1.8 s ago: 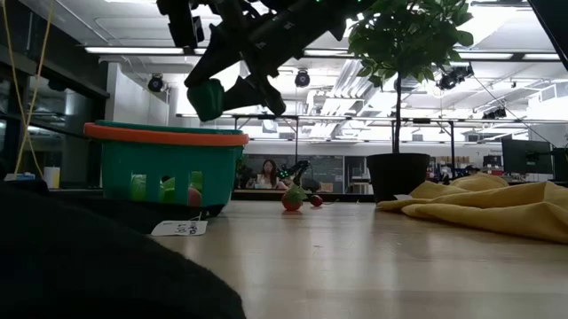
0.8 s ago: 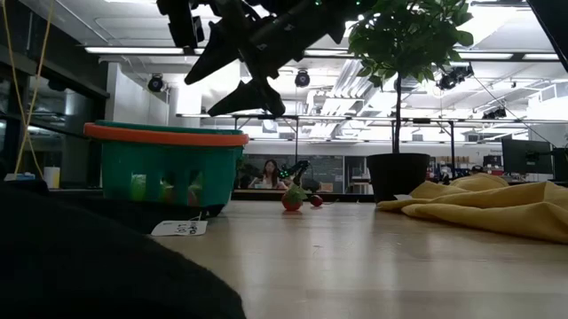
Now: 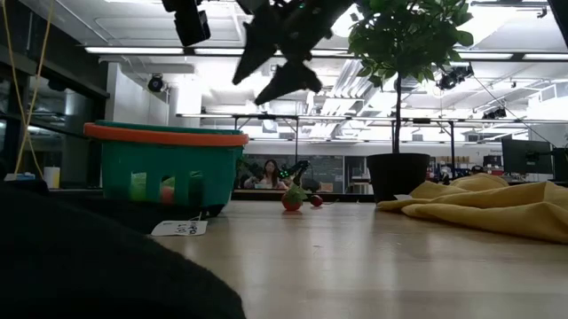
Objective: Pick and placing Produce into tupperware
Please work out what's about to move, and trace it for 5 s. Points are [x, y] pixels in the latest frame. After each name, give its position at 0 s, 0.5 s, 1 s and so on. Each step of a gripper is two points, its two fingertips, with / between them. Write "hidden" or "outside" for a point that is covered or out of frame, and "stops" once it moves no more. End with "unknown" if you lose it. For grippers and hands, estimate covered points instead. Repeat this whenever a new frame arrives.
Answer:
robot's left gripper: [199, 20]/[196, 9] [218, 9]/outside [213, 32]/[208, 17] [255, 8]/outside [262, 14]/outside outside outside outside outside outside [221, 13]/[222, 6]
robot's right gripper: [231, 84]/[252, 104] [285, 95]/[304, 105] [329, 82]/[346, 89] [370, 85]/[387, 103] [357, 113]/[375, 130] [354, 150]/[373, 156] [338, 157]/[360, 169] [328, 151]/[351, 161] [325, 162]/[349, 169] [336, 180]/[361, 186] [336, 187]/[360, 191]

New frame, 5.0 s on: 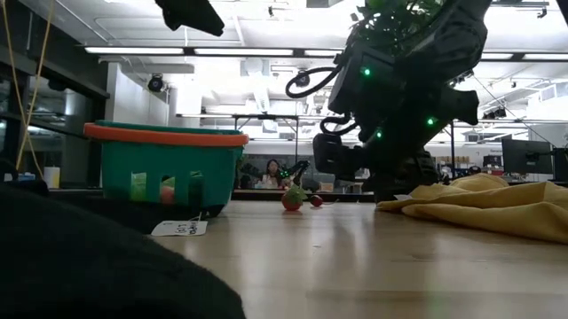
robot's right gripper: [336, 187]/[360, 191] [301, 181]/[326, 189] [283, 169]/[307, 179] [289, 178]/[312, 185] [283, 182]/[312, 190] [284, 188]/[315, 197] [280, 198]/[311, 207] [279, 198]/[309, 206] [276, 196]/[305, 205] [275, 202]/[303, 210] [271, 208]/[298, 212]

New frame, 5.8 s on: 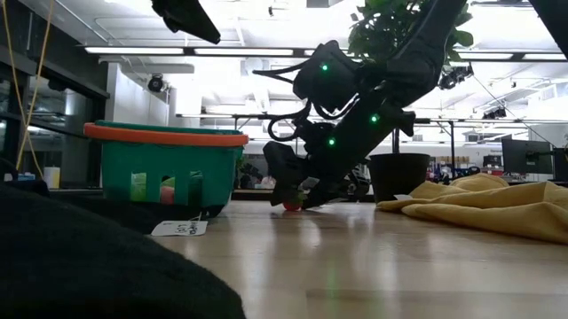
red strawberry: [293, 198] [294, 199] [295, 199] [296, 199] [291, 176] [288, 139] [266, 86] [245, 47] [242, 41] [215, 62] [196, 96]
robot's left gripper: [218, 22]/[218, 17] [218, 22]/[218, 17] [218, 22]/[218, 17] [218, 21]/[218, 17] [220, 14]/[220, 9] outside outside outside outside outside outside
robot's right gripper: [276, 211]/[304, 215] [279, 212]/[303, 215] [282, 213]/[302, 215] [282, 210]/[297, 212] [277, 185]/[291, 189] [274, 145]/[288, 152] [248, 80]/[259, 96] [233, 36]/[240, 59] [230, 37]/[243, 54] [208, 59]/[223, 74] [184, 97]/[201, 107]

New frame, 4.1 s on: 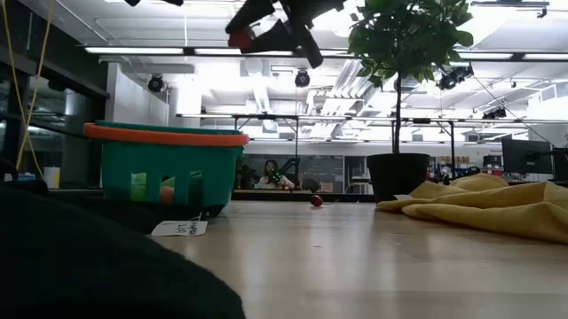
red strawberry: [240, 39] [209, 67] [197, 104] [195, 122] [187, 140] [174, 169] [169, 181] stops
robot's left gripper: outside outside outside outside outside outside outside outside outside outside [137, 22]/[136, 17]
robot's right gripper: [227, 34]/[240, 51] [200, 66]/[215, 80] [183, 106]/[200, 116] [180, 128]/[197, 136] [174, 124]/[198, 137] [197, 92]/[221, 104] [291, 51]/[314, 55] [333, 54]/[360, 60] [326, 80]/[353, 90] [317, 125]/[345, 131] [323, 163]/[351, 167]

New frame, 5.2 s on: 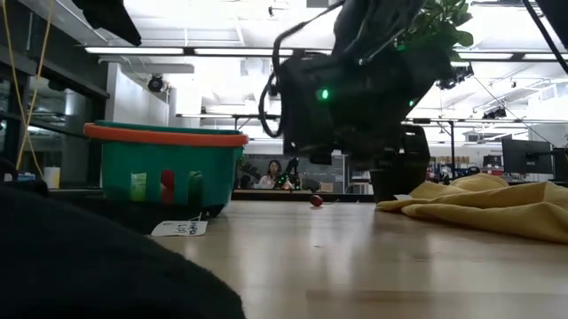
robot's right gripper: [323, 165]/[350, 168] [326, 173]/[352, 174] [323, 174]/[349, 175] [330, 190]/[357, 191] [325, 186]/[351, 186] [310, 171]/[336, 174] [314, 186]/[340, 183] [317, 195]/[343, 193] [316, 195]/[341, 194] [315, 196]/[340, 196] [313, 198]/[337, 198]

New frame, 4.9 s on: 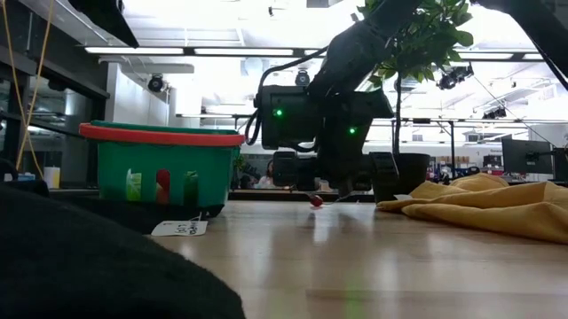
robot's right gripper: [313, 196]/[337, 197] [304, 190]/[327, 190] [307, 199]/[331, 198] [305, 192]/[327, 192] [303, 195]/[324, 195] [306, 202]/[328, 201] [305, 204]/[326, 203] [307, 204]/[323, 203] stops

